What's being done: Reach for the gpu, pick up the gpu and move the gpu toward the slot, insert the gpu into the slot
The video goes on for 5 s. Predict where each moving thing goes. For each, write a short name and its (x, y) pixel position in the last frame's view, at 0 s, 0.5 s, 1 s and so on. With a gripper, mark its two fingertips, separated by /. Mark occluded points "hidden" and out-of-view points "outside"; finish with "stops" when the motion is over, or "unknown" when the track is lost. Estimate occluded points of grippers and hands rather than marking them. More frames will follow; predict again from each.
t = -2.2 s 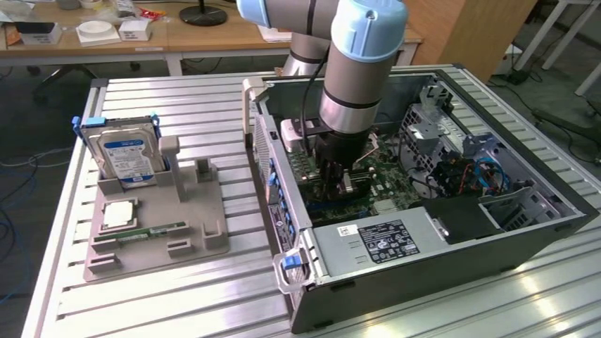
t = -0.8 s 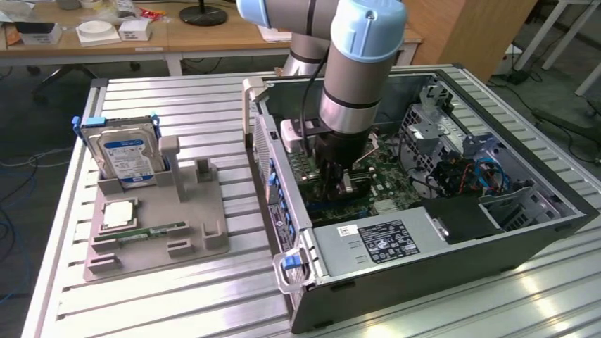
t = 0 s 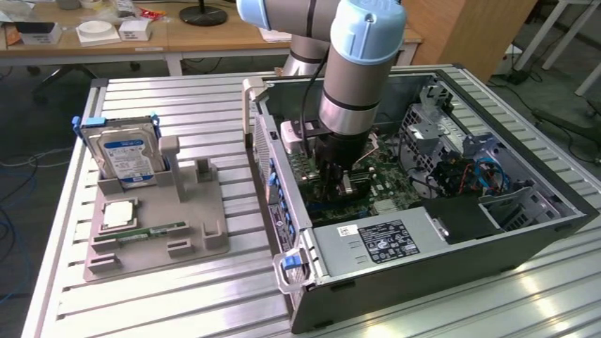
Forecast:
gripper: (323, 195)/(326, 204) (323, 195)/(326, 204) (323, 195)/(326, 204) (323, 196)/(326, 204) (323, 196)/(326, 204) (323, 196)/(326, 204) (323, 195)/(326, 204) (323, 193)/(327, 204) (324, 189)/(329, 201) (325, 185)/(330, 196) (327, 180)/(332, 191)

